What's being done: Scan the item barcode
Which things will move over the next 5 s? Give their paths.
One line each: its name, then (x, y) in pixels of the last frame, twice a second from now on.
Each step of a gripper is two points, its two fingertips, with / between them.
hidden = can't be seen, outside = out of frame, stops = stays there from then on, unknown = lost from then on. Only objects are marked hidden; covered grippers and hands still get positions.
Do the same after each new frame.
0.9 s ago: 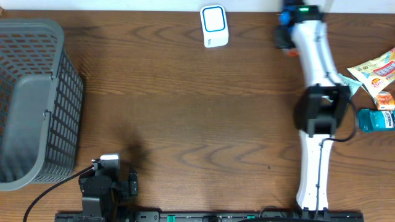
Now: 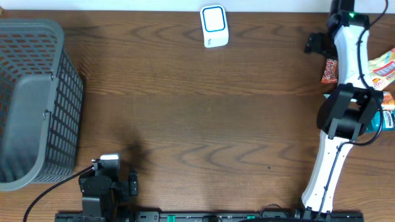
robot's right gripper: (310, 47)/(338, 55) (259, 26)/(259, 26) (224, 34)/(224, 34) (236, 47)/(236, 47) (272, 25)/(274, 25) (301, 70)/(351, 68) (347, 107)/outside (344, 103)/outside (314, 113)/(356, 115) (305, 118)/(342, 121) (296, 123)/(330, 127)

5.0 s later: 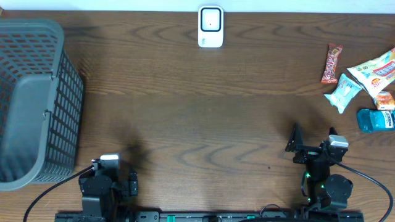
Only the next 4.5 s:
robot's left gripper: (96, 168)/(129, 167) (96, 168)/(129, 167) (98, 164)/(132, 164) (107, 125)/(141, 128) stops

